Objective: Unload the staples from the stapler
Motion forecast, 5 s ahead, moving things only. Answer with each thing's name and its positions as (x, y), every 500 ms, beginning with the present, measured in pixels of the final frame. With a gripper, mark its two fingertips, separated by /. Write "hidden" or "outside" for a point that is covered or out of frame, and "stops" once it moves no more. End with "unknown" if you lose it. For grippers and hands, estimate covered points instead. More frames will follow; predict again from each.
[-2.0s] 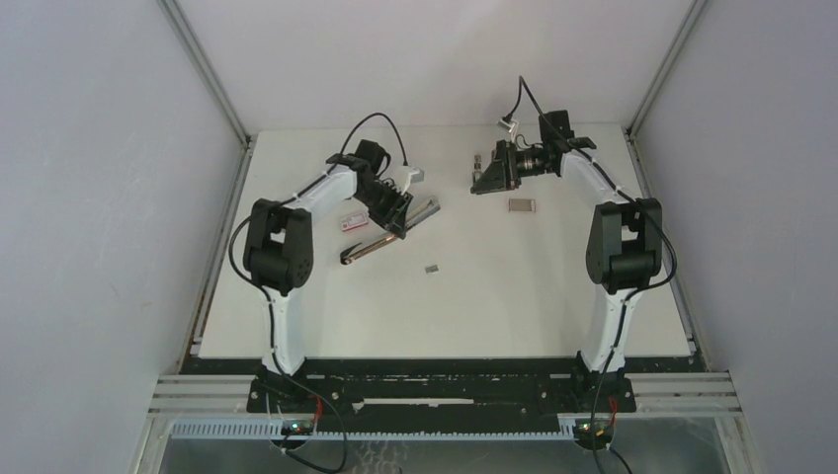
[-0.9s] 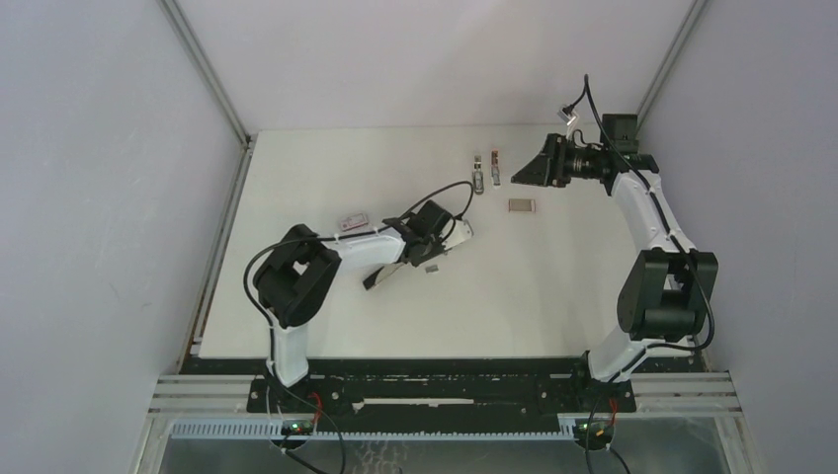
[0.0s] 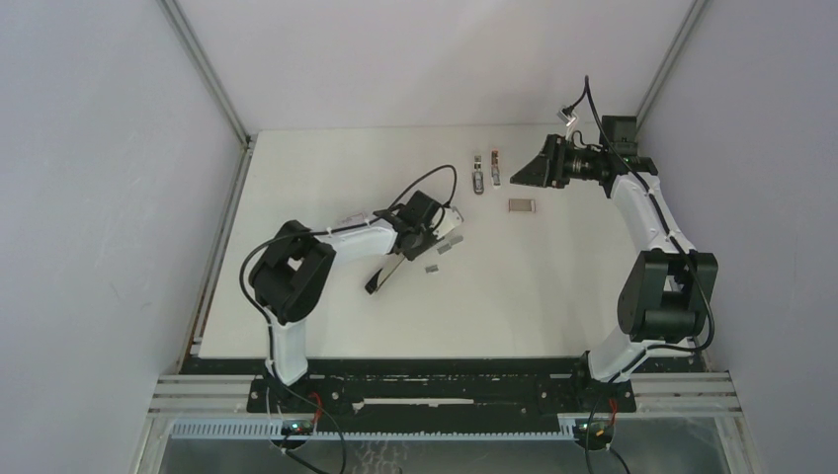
robot's right gripper: (512, 179)/(521, 179) (505, 182)/(513, 181) (491, 191)/(497, 188) (475, 203)/(481, 198) (465, 208)/(471, 204) (461, 201)/(465, 201) (452, 211)/(454, 212) (451, 215)/(452, 216) (452, 220)/(453, 220) stops

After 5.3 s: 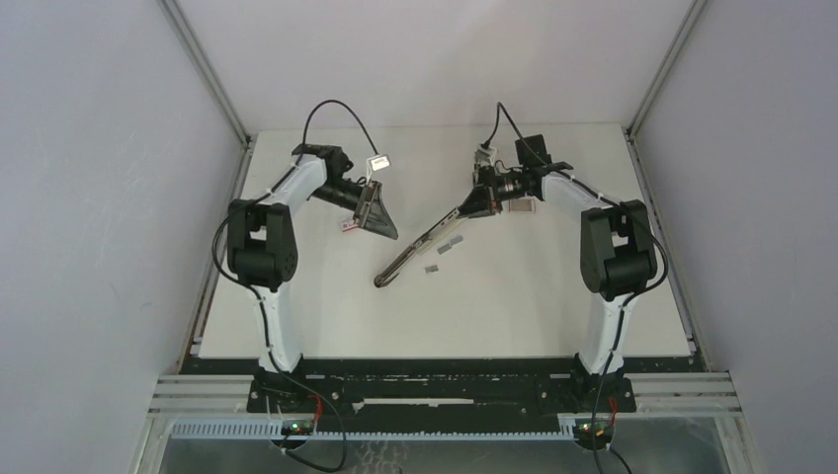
long opened stapler: (419, 245) (424, 209) (419, 185) (404, 187) (396, 193) stops
robot's left gripper: (397, 232)/(398, 236) (376, 199)/(391, 212) (370, 161)/(387, 184) (387, 164)/(398, 187) (397, 176)/(402, 197) (392, 181)/(397, 198) (384, 184)/(389, 199) (373, 184)/(379, 197) (369, 181)/(375, 194) (367, 175)/(379, 195) (382, 177)/(394, 201)
robot's right gripper: (456, 215)/(457, 216) (466, 183)/(467, 183) (458, 169)/(459, 170) (445, 174)/(445, 175) (440, 178)/(441, 179) (437, 183)/(438, 184) (436, 188)/(439, 191) (440, 186)/(443, 189) (441, 180)/(445, 183) (444, 172)/(448, 175) (469, 160)/(474, 161)

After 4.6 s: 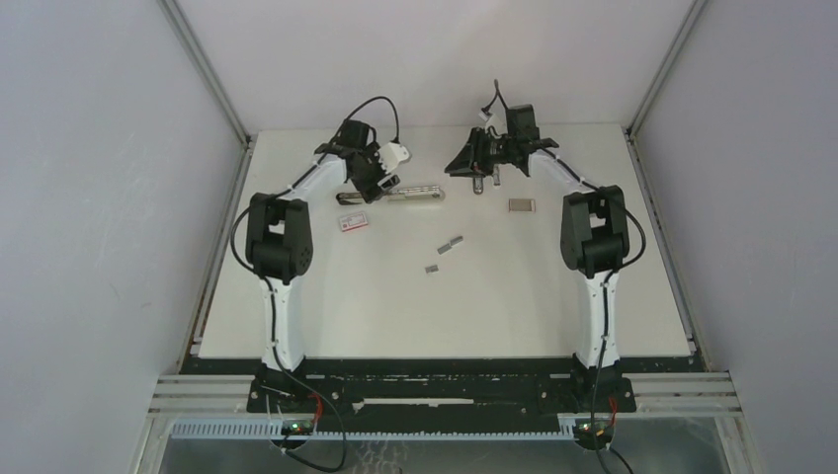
robot's left gripper: (369, 176)/(381, 198) (383, 176)/(394, 200) (385, 177)/(391, 190) (389, 174)/(393, 181) (393, 177)/(395, 182) (396, 179)/(398, 183) (395, 178)/(399, 184) (391, 161)/(401, 178) (353, 156)/(376, 185) (304, 223)/(332, 247) (315, 238)/(342, 262)
robot's right gripper: (446, 171)/(450, 173) (477, 160)/(482, 161) (510, 162)/(515, 164) (513, 160)/(518, 162) (514, 160)/(519, 161) (515, 160)/(520, 161) (515, 160)/(520, 161) (517, 165)/(528, 168) (530, 172)/(546, 174) (532, 175)/(545, 177) (534, 188)/(545, 190)

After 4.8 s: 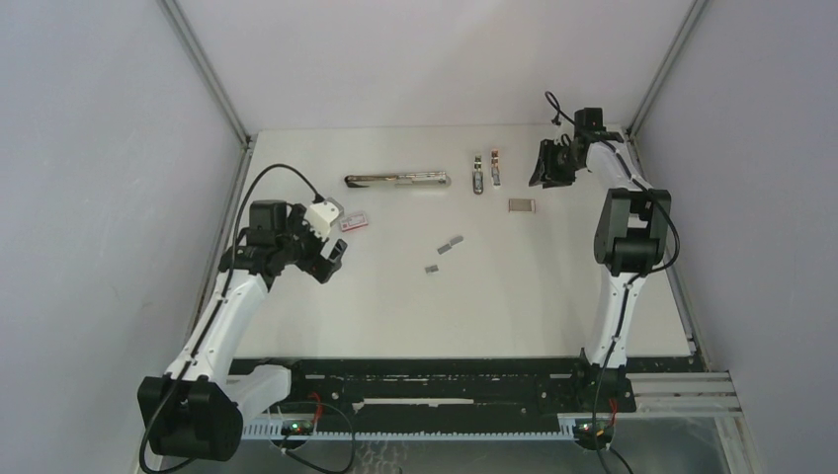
small cardboard staple tray: (521, 206) (521, 206) (521, 206) (520, 206) (517, 208) (515, 209) (504, 220) (493, 236) stops
robot's right gripper: (533, 184)/(545, 186) (536, 193)/(545, 194) (534, 199)/(542, 200) (532, 199)/(538, 200) (531, 203)/(535, 203) (525, 206)/(528, 206) (513, 218)/(515, 218) (503, 231)/(507, 231) (508, 216)/(518, 215) (503, 199)/(534, 185) (511, 178)/(545, 159)

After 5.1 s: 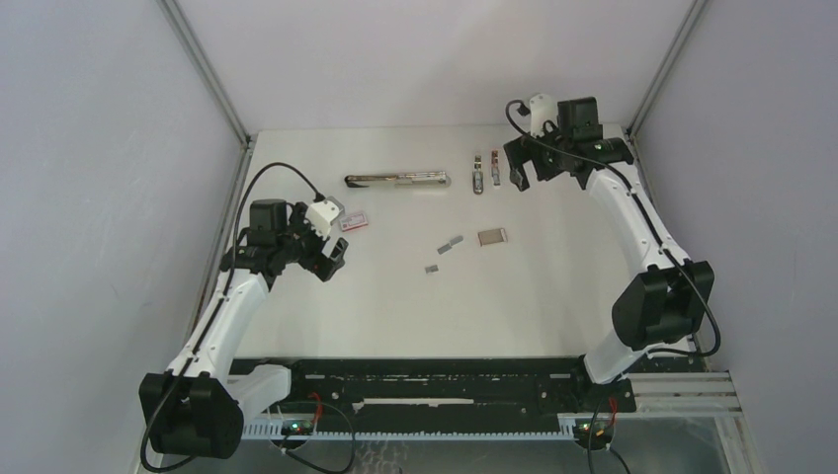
robot's right gripper: (511, 179)/(544, 160) (463, 224)/(474, 199) (439, 238)/(441, 221) (439, 242)/(441, 228) (443, 246)/(445, 234) (443, 247)/(445, 235) (443, 250)/(444, 239) (442, 247)/(442, 243) stops

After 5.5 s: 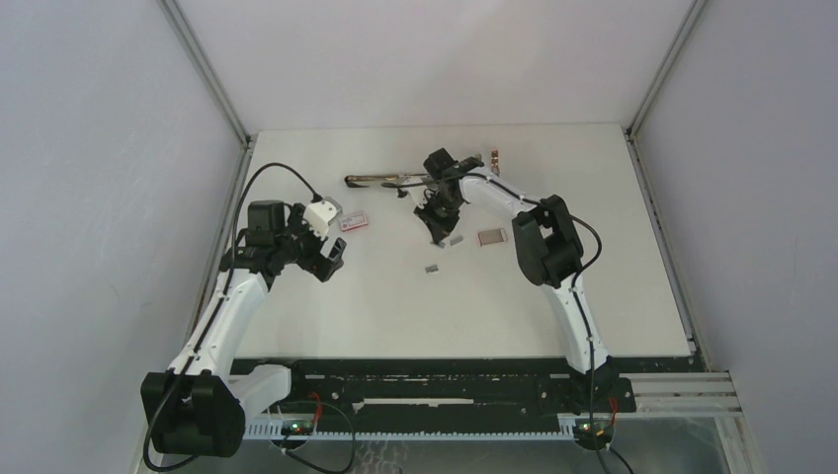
silver staple strip: (440, 244) (467, 215) (488, 225) (487, 226) (487, 232) stops
robot's right gripper: (438, 240)/(438, 240) (467, 212)/(468, 212) (490, 223)/(490, 223) (488, 224)/(489, 224) (488, 232)/(489, 231) stops

